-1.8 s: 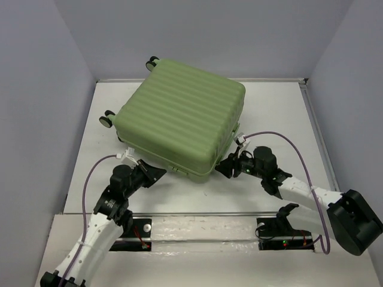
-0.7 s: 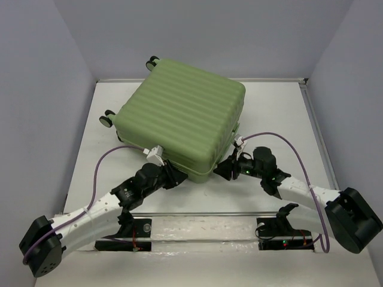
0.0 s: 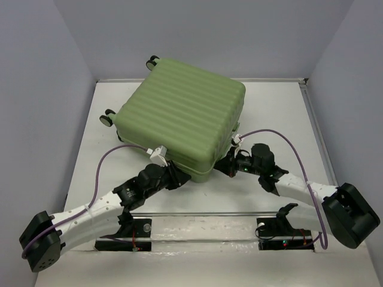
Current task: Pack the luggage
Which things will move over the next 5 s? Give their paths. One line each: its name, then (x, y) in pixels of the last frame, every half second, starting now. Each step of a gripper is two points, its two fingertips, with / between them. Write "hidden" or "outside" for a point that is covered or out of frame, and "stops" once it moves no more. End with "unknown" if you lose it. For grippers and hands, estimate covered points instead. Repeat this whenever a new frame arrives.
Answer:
green hard-shell suitcase: (179, 118) (184, 116) (186, 112) (188, 108) (188, 108) (188, 108) (188, 109) (184, 113) (197, 123) (219, 126) (229, 123)
robot's left gripper: (188, 176)/(190, 175) (193, 171)/(196, 171) (179, 167)/(193, 165) (126, 117)/(142, 107) (117, 108)/(128, 94) (120, 102)/(129, 88) (121, 99)/(125, 91) (115, 111)/(118, 102) (131, 143)/(135, 135) (163, 151)/(168, 146) (185, 149)/(193, 144)
robot's right gripper: (211, 166)/(211, 166) (206, 178)/(206, 178) (191, 171)/(191, 171) (191, 171)/(191, 171) (191, 172)/(191, 172) (191, 172)/(191, 172) (191, 173)/(191, 173) (192, 173)/(192, 173) (163, 176)/(163, 176) (189, 177)/(189, 177) (188, 170)/(188, 170)

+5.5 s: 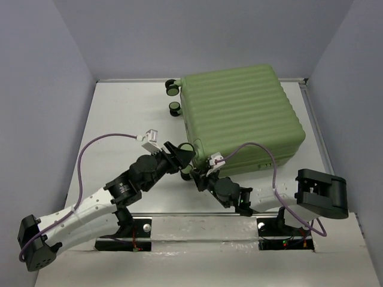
green hard-shell suitcase: (239, 120) (242, 121) (242, 121) (242, 121) (242, 121) (240, 120) (224, 116) (209, 113) (206, 114) (210, 112) (211, 112)
robot's left gripper: (186, 155)/(195, 153) (151, 116)/(168, 113) (155, 100)/(170, 102) (165, 85)/(180, 92) (172, 85)/(183, 92) (167, 88)/(180, 94) (153, 105)/(168, 107) (147, 131)/(161, 131) (159, 139)/(168, 137) (168, 140)/(174, 136) (168, 140)/(174, 136)
robot's right gripper: (188, 171)/(188, 171) (197, 195)/(204, 189) (205, 200)/(211, 196) (202, 202)/(212, 195) (207, 202)/(214, 198) (242, 170)/(242, 170) (251, 152)/(251, 152) (245, 134)/(245, 134) (250, 131)/(260, 132) (250, 155)/(252, 155) (247, 162)/(252, 162)

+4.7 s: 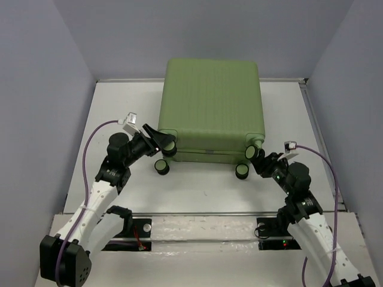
green hard-shell suitcase: (211, 112) (211, 112) (211, 112) (213, 111) (219, 111) (217, 107) (214, 110) (218, 114) stops
robot's left gripper: (168, 140)/(174, 136) (168, 140)/(174, 136) (168, 140)/(174, 136) (170, 140)/(176, 135) (182, 142)/(186, 137) (182, 136)/(186, 131) (176, 138)/(178, 132) (188, 154)/(188, 149) (188, 154)/(188, 150) (187, 153)/(187, 149) (171, 154)/(175, 152)
robot's right gripper: (249, 159)/(251, 159) (248, 159)/(254, 159) (247, 156)/(249, 156) (250, 154)/(250, 154) (214, 157)/(214, 157) (167, 153)/(167, 153) (155, 148)/(158, 148) (182, 170)/(195, 167) (181, 166)/(198, 159) (179, 158)/(190, 153) (175, 161)/(186, 155)

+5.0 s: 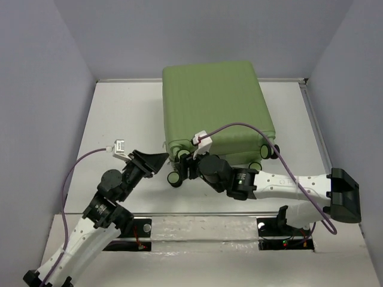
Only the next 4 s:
robot's left gripper: (164, 155)/(168, 153) (164, 168)/(168, 167) (175, 163)/(181, 164) (181, 161)/(184, 162) (177, 159)/(177, 159) (176, 148)/(176, 148) (139, 135)/(156, 128) (126, 150)/(142, 146) (114, 159)/(127, 160)
robot's right gripper: (176, 160)/(187, 155) (184, 160)/(195, 155) (188, 160)/(198, 155) (188, 160)/(198, 155) (191, 160)/(201, 155) (194, 161)/(204, 156) (180, 158)/(190, 153) (171, 168)/(189, 157) (252, 154)/(263, 146)

